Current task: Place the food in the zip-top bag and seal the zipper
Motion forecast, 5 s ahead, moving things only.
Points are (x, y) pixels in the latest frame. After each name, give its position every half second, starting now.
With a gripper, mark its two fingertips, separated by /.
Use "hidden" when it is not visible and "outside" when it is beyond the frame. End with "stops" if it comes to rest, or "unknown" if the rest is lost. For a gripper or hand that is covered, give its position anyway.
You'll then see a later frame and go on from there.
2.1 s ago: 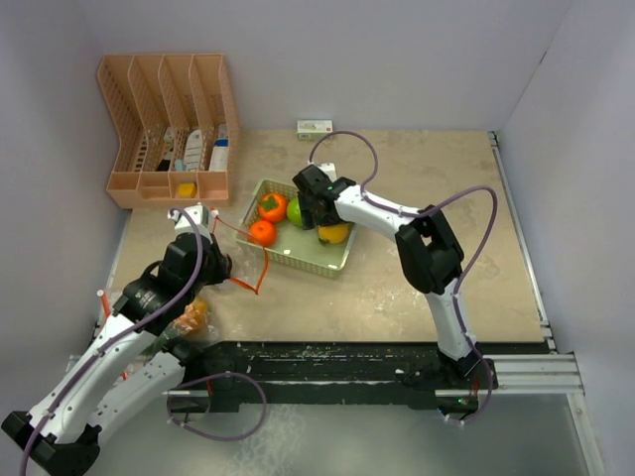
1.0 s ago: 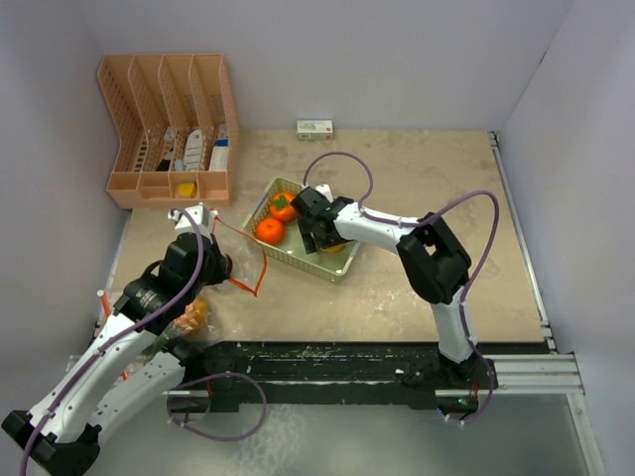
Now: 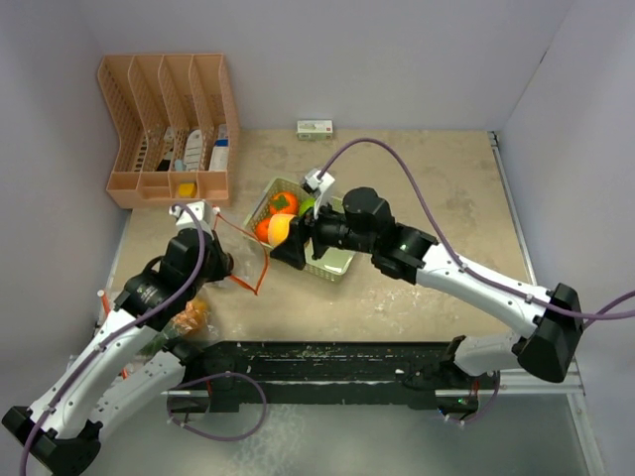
yellow bell pepper: (283, 230) (272, 238) (263, 243) (257, 247) (243, 262) (242, 265) (240, 265) (239, 266) (239, 267) (241, 266) hidden
green round fruit: (311, 210) (313, 210) (315, 209) (316, 209) hidden (314, 214) (314, 215) (315, 217) (321, 222) (284, 228) (265, 241)
dark purple fruit: (223, 264) (226, 269) (229, 274) (228, 279) stops
robot's right gripper: (272, 251)/(290, 230) (246, 268)/(259, 248) (239, 252)/(262, 236) (240, 251)/(269, 233) (250, 241)/(281, 223) (300, 213)/(334, 212) (297, 209)/(328, 214) (304, 208)/(332, 214) (309, 213)/(333, 218) (276, 217)/(301, 214) (240, 265)/(259, 253)

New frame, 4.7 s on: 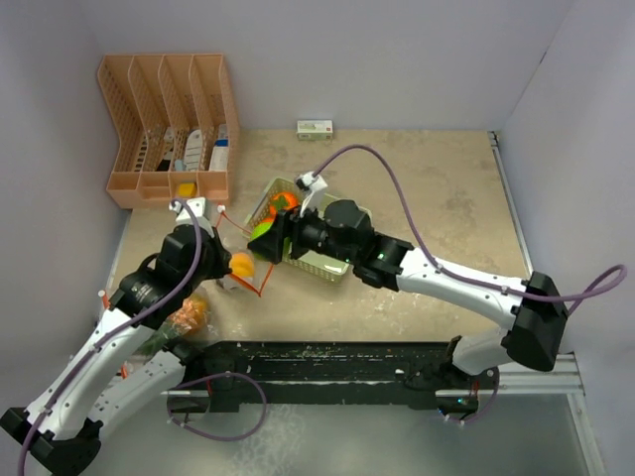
yellow bell pepper: (241, 266) hidden hidden hidden hidden hidden hidden hidden (270, 254) (264, 253) (243, 254)
green round fruit: (267, 238) (264, 242) (261, 246) (258, 250) (255, 254) (252, 258) (246, 242) (242, 238) (241, 233) (247, 229) (236, 228)
clear zip-top bag with orange zipper: (243, 258) (243, 258) (243, 258) (243, 258) (243, 259) (243, 259) (244, 245) (256, 244) (262, 242) (256, 237) (239, 233)
dark purple fruit: (226, 278) (225, 279) (225, 280) (224, 282) (223, 283) (222, 284) hidden hidden (292, 250) (287, 248) (266, 252)
robot's left gripper: (229, 253)/(229, 253) (227, 251)/(227, 251) (232, 253)/(232, 253) (234, 254)/(234, 254) (234, 254)/(234, 254) (234, 254)/(234, 254) (213, 246)/(213, 246) (221, 250)/(221, 250) (231, 251)/(231, 251) (219, 242)/(219, 242) (206, 243)/(206, 243)
robot's right gripper: (251, 242)/(272, 231) (238, 260)/(259, 248) (225, 239)/(259, 228) (247, 235)/(283, 225) (278, 256)/(288, 254) (274, 260)/(274, 260) (277, 238)/(277, 238) (271, 221)/(271, 221) (251, 234)/(251, 234) (257, 207)/(257, 207) (266, 209)/(266, 209)

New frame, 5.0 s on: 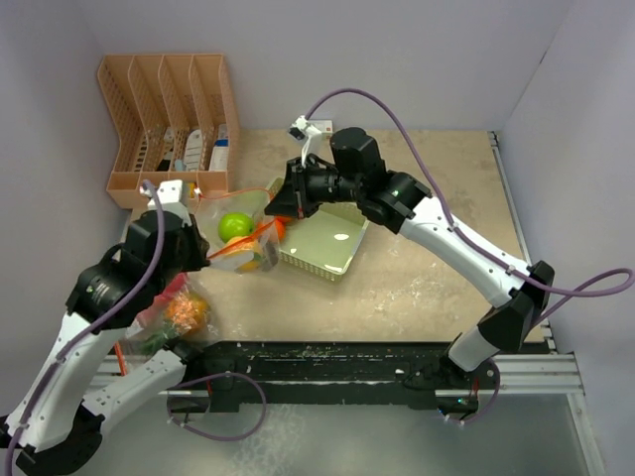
yellow bell pepper: (243, 254) (242, 265) (241, 275) (236, 284) stops
green round fruit: (236, 228) (234, 239) (232, 250) (224, 258) (223, 258) (225, 257) (225, 256) (225, 256) (223, 257) stops
orange persimmon with green leaf: (283, 208) (283, 207) (283, 205) (284, 207) (284, 207) (286, 206) (294, 201) (295, 209) (258, 246) (237, 264) (240, 258)
clear zip-top bag with orange zipper: (239, 233) (242, 245) (245, 256) (242, 264) (240, 264) stops
dark purple fruit: (266, 252) hidden hidden (229, 296) hidden hidden hidden hidden hidden hidden hidden
robot's left gripper: (207, 243)/(207, 243) (208, 252)/(208, 252) (224, 259)/(224, 259) (220, 257)/(220, 257) stops
robot's right gripper: (266, 209)/(266, 209) (268, 227)/(268, 227) (273, 244)/(293, 235) (276, 203)/(301, 195) (281, 208)/(311, 209) (272, 203)/(301, 205) (283, 204)/(302, 205) (296, 197)/(319, 194) (253, 251)/(269, 232) (230, 271)/(251, 250) (241, 257)/(271, 233)

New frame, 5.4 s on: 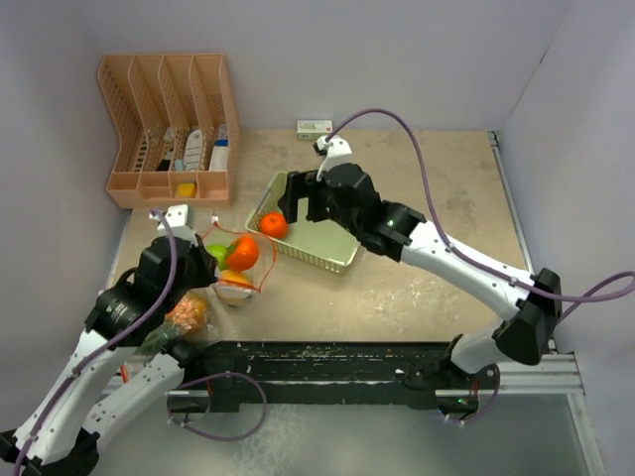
yellow bell pepper: (233, 287) (227, 285) (228, 285) (227, 287) (231, 287) (235, 287) (232, 288) (231, 287) (231, 288) (249, 286) (289, 283)
green round fruit: (216, 257) (206, 259) (206, 256) (205, 259) (212, 259) (221, 257) (218, 255) (216, 253) (217, 255) (233, 258) (265, 262)
orange persimmon with green leaf: (241, 253) (230, 249) (231, 249) (229, 251) (235, 252) (241, 252) (238, 252) (238, 251) (240, 252) (251, 252) (279, 253)
orange tangerine: (274, 225) (274, 225) (276, 224) (282, 223) (283, 216) (257, 237) (249, 262) (250, 269) (251, 270) (263, 266) (284, 266)
clear zip-top bag with orange zipper: (237, 266) (227, 265) (227, 264) (226, 265) (232, 265) (237, 265) (234, 266) (233, 266) (235, 266) (249, 265) (275, 264)
robot's left gripper: (215, 259)/(215, 259) (209, 256)/(209, 256) (208, 257)/(208, 257) (207, 259)/(207, 259) (213, 259)/(213, 259) (223, 253)/(223, 253) (220, 255)/(220, 255) (219, 255)/(219, 255) (221, 256)/(221, 256) (211, 249)/(242, 247) (182, 225)/(220, 229)
robot's right gripper: (279, 203)/(314, 194) (271, 217)/(303, 212) (262, 227)/(291, 221) (268, 228)/(291, 223) (277, 197)/(303, 189) (242, 246)/(263, 227) (228, 270)/(254, 246) (242, 246)/(273, 222) (273, 252)/(286, 246) (268, 248)/(268, 248) (291, 241)/(291, 241)

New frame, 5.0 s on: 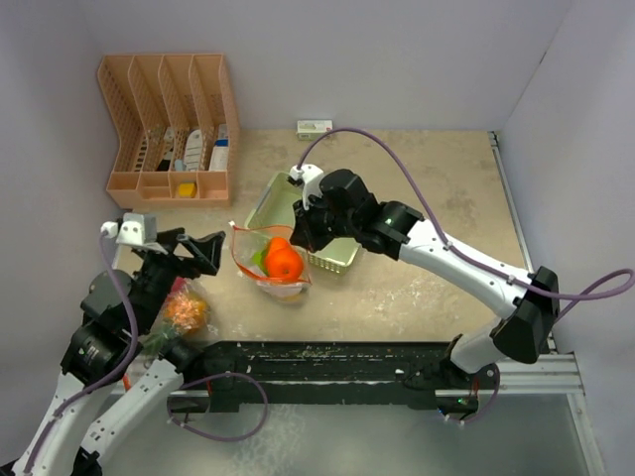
yellow bell pepper: (287, 283) (314, 283) (328, 278) (328, 275) (336, 274) (335, 270) (334, 266) (325, 272) (314, 289) (306, 301) (305, 302)
green round fruit: (264, 262) (282, 266) (293, 264) (286, 271) (290, 272) (290, 270) (291, 268) (284, 273) (269, 287) (259, 296) (257, 299)
orange persimmon with green leaf: (278, 253) (296, 258) (310, 255) (303, 255) (307, 259) (305, 255) (305, 251) (298, 254) (293, 266) (288, 275) (286, 279)
orange tangerine: (284, 265) (288, 281) (294, 281) (293, 287) (302, 293) (302, 290) (300, 285) (292, 287) (282, 293) (275, 299) (272, 303)
clear zip-top bag with orange zipper: (274, 263) (291, 272) (308, 266) (309, 271) (318, 274) (316, 270) (314, 266) (309, 267) (302, 275) (297, 282) (295, 287)
dark purple fruit: hidden (310, 272) (324, 266) (325, 263) (330, 261) (329, 257) (328, 254) (324, 253) hidden hidden hidden
robot's left gripper: (185, 226)/(223, 231) (193, 224)/(231, 243) (239, 254)/(256, 284) (253, 260)/(265, 294) (265, 258)/(273, 291) (278, 260)/(282, 287) (280, 261)/(283, 288) (283, 263)/(285, 275) (283, 257)/(283, 257) stops
robot's right gripper: (290, 241)/(290, 241) (307, 247)/(307, 247) (313, 232)/(313, 232) (317, 232)/(317, 232) (316, 232)/(316, 232) (313, 231)/(313, 231) (309, 225)/(309, 225) (308, 222)/(308, 222) (310, 221)/(310, 221) (320, 237)/(336, 211) (297, 232)/(297, 225)

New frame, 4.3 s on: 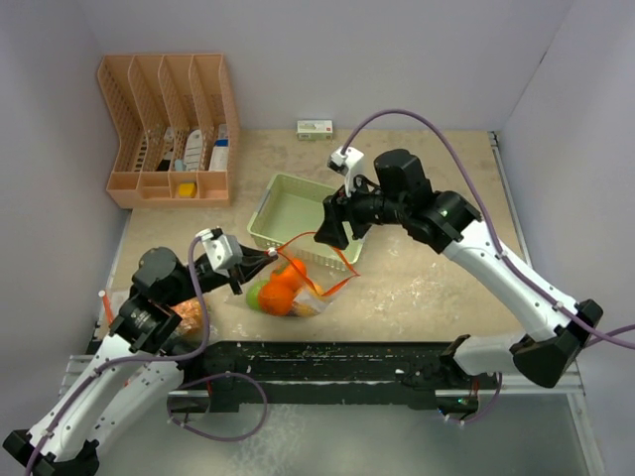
yellow bell pepper: (307, 300) (305, 302) (304, 303) (303, 304) (303, 304) (303, 303) (302, 301) (301, 299) (297, 295) (288, 290) (281, 283)
green round fruit: (260, 296) (257, 298) (255, 300) (253, 302) (253, 302) (253, 302) (252, 298) (251, 294) (249, 289) (243, 285) (237, 284)
orange persimmon with green leaf: (289, 274) (287, 278) (284, 281) (283, 285) (283, 285) (283, 285) (283, 281) (283, 277) (277, 273) (267, 269) (258, 263)
orange tangerine: (276, 297) (273, 301) (271, 305) (269, 308) (269, 308) (269, 308) (269, 304) (269, 299) (264, 293) (254, 288) (247, 284)
clear zip-top bag with orange zipper: (298, 281) (296, 285) (293, 290) (292, 294) (292, 294) (292, 294) (289, 290) (286, 286) (280, 280) (270, 274) (261, 267)
dark purple fruit: hidden hidden hidden (289, 317) (289, 317) (289, 317) hidden hidden hidden (267, 294) (264, 290)
robot's left gripper: (278, 254)/(278, 254) (282, 258)/(282, 258) (280, 263)/(280, 263) (279, 265)/(279, 265) (279, 265)/(279, 265) (279, 265)/(279, 265) (277, 264)/(277, 264) (266, 254)/(266, 254) (247, 243)/(247, 243) (226, 239)/(226, 239) (214, 240)/(214, 240)
robot's right gripper: (315, 237)/(331, 218) (310, 229)/(312, 216) (284, 256)/(282, 242) (272, 263)/(271, 250) (270, 258)/(270, 251) (272, 261)/(272, 254) (274, 260)/(274, 259) (283, 255)/(283, 255) (300, 256)/(300, 256) (318, 261)/(318, 260) (327, 258)/(336, 250)

